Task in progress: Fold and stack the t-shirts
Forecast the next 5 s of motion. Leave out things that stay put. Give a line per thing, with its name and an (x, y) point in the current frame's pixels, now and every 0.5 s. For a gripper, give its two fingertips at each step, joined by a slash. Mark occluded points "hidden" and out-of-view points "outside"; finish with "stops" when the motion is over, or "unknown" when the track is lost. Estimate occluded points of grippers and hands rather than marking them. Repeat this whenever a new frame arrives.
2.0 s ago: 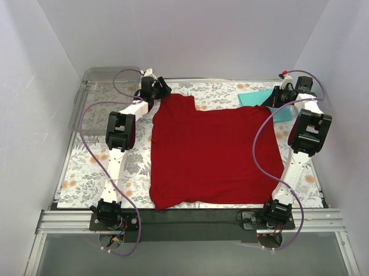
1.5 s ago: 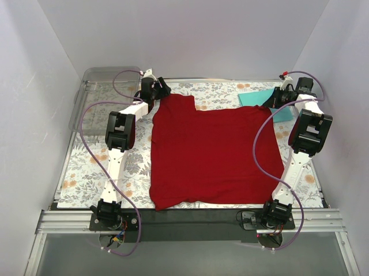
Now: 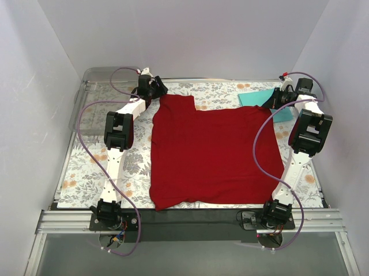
red t-shirt: (213, 155) (213, 155) (213, 155) (213, 155) (213, 155) (213, 154) (213, 153) (213, 150) (212, 136) (214, 94) (199, 83)
robot's left gripper: (164, 91)/(167, 85) (165, 91)/(167, 88) (164, 92)/(166, 89) (165, 93)/(166, 91) (166, 93)/(166, 93) (169, 95)/(169, 95) (164, 78)/(164, 78) (160, 80)/(160, 80) (151, 60)/(151, 60) (127, 16)/(127, 16) (66, 11)/(66, 11)
robot's right gripper: (263, 105)/(263, 105) (264, 105)/(264, 105) (264, 105)/(264, 105) (264, 104)/(264, 104) (264, 104)/(264, 104) (264, 104)/(264, 104) (267, 96)/(267, 96) (269, 95)/(269, 95) (280, 88)/(280, 88) (317, 44)/(317, 44) (349, 18)/(349, 18)

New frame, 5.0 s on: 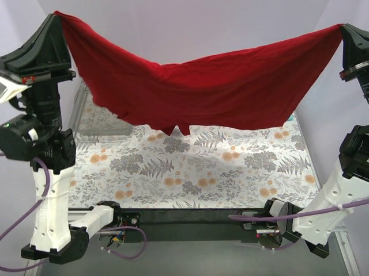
red t-shirt: (199, 83) (198, 106) (195, 129) (197, 140) (200, 144) (201, 148) (202, 150) (204, 149) (204, 151) (205, 153) (207, 154)
robot's left gripper: (63, 13)/(63, 13) (59, 12)/(59, 12) (2, 52)/(2, 52) (77, 26)/(77, 26) (147, 73)/(147, 73) (152, 75)/(152, 75) (154, 73)/(154, 73) (162, 71)/(162, 71) (159, 75)/(159, 75) (187, 89)/(187, 89) (197, 93)/(197, 93)
robot's right gripper: (351, 18)/(351, 18) (359, 17)/(359, 17) outside (335, 44)/(335, 44) (281, 103)/(281, 103) (270, 102)/(270, 102) (272, 96)/(272, 96) (277, 97)/(277, 97) (276, 98)/(276, 98) (279, 96)/(279, 96) (288, 99)/(288, 99)

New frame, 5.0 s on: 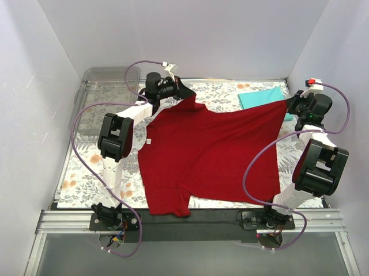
robot's left gripper: (196, 92)/(196, 92) (149, 78)/(149, 78) (156, 71)/(156, 71) (158, 78)/(158, 78) (159, 87)/(159, 87) (158, 87)/(158, 87) (156, 93)/(156, 93) (155, 98)/(155, 98) (155, 101)/(155, 101) (155, 105)/(155, 105) (157, 107)/(157, 107)
robot's right gripper: (289, 99)/(289, 99) (278, 100)/(278, 100) (277, 97)/(277, 97) (278, 97)/(278, 97) (275, 97)/(275, 97) (277, 101)/(277, 101) (277, 104)/(277, 104) (278, 108)/(278, 108) (278, 111)/(278, 111) (278, 115)/(278, 115) (279, 116)/(279, 116)

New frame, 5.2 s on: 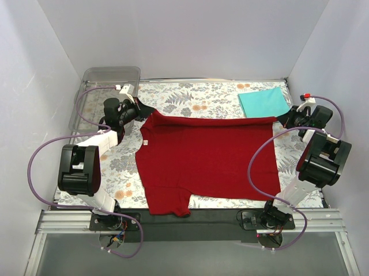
robot's left gripper: (157, 109)/(157, 109) (157, 110)/(157, 110) (157, 111)/(157, 111) (156, 111)/(156, 111) (157, 114)/(157, 114) (158, 118)/(158, 118) (155, 129)/(160, 122) (162, 132)/(168, 123) (173, 128)/(180, 121) (178, 128)/(182, 125) (180, 128)/(180, 128)
robot's right gripper: (279, 117)/(279, 117) (279, 119)/(279, 119) (278, 120)/(278, 120) (276, 123)/(276, 123) (276, 124)/(281, 124) (276, 123)/(281, 122) (276, 123)/(280, 122) (270, 123)/(275, 123) (268, 125)/(272, 124) stops

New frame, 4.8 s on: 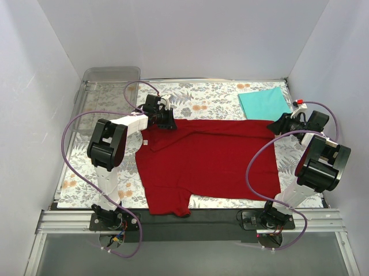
robot's left gripper: (180, 128)/(180, 128) (181, 133)/(181, 133) (186, 149)/(192, 143) (174, 141)/(184, 135) (158, 139)/(169, 129) (145, 140)/(156, 130) (144, 142)/(155, 132) stops
robot's right gripper: (268, 125)/(272, 125) (268, 125)/(272, 125) (268, 125)/(272, 125) (268, 125)/(272, 125) (225, 133)/(228, 130) (187, 150)/(189, 147) (187, 149)/(191, 148) (187, 152)/(190, 151) (186, 151)/(189, 150) (188, 150)/(188, 150) (188, 148)/(188, 148)

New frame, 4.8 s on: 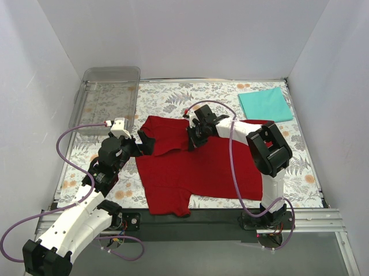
robot's left gripper: (144, 143)/(154, 133) (144, 143)/(154, 133) (144, 143)/(154, 133) (144, 144)/(154, 133) (151, 162)/(156, 143) (146, 187)/(151, 170) (149, 194)/(154, 181) (143, 165)/(149, 147) (115, 156)/(116, 137) (111, 159)/(111, 140) (128, 152)/(132, 137)
robot's right gripper: (188, 149)/(188, 149) (190, 150)/(190, 150) (192, 148)/(192, 148) (196, 148)/(204, 141) (239, 157)/(244, 145) (248, 172)/(254, 161) (239, 179)/(241, 167) (191, 196)/(182, 184) (172, 221)/(164, 210) (169, 210)/(168, 209) (171, 177)/(171, 177)

